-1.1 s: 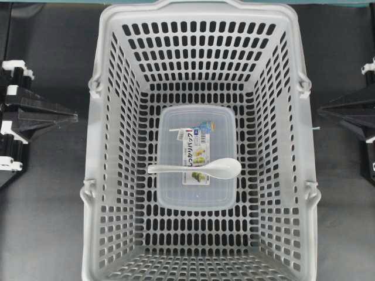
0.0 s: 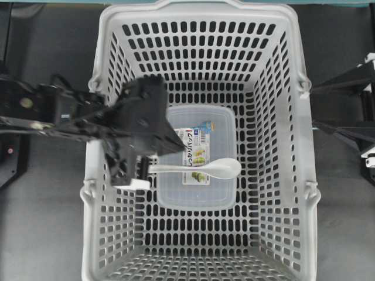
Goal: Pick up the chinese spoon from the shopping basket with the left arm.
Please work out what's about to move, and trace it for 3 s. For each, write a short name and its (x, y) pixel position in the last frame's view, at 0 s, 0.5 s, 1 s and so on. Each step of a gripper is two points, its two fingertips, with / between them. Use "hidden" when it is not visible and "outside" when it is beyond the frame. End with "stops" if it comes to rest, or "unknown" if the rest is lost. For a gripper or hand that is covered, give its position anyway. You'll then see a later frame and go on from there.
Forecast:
white chinese spoon: (196, 169) (196, 169) (196, 171) (198, 166) (204, 149) (204, 141) (201, 141)
robot's left gripper: (181, 145)/(181, 150) (198, 145)/(193, 185) (192, 156)/(188, 187) (194, 160)/(193, 170) (205, 140)/(204, 152) (199, 135)/(198, 147) (199, 135)/(199, 147)

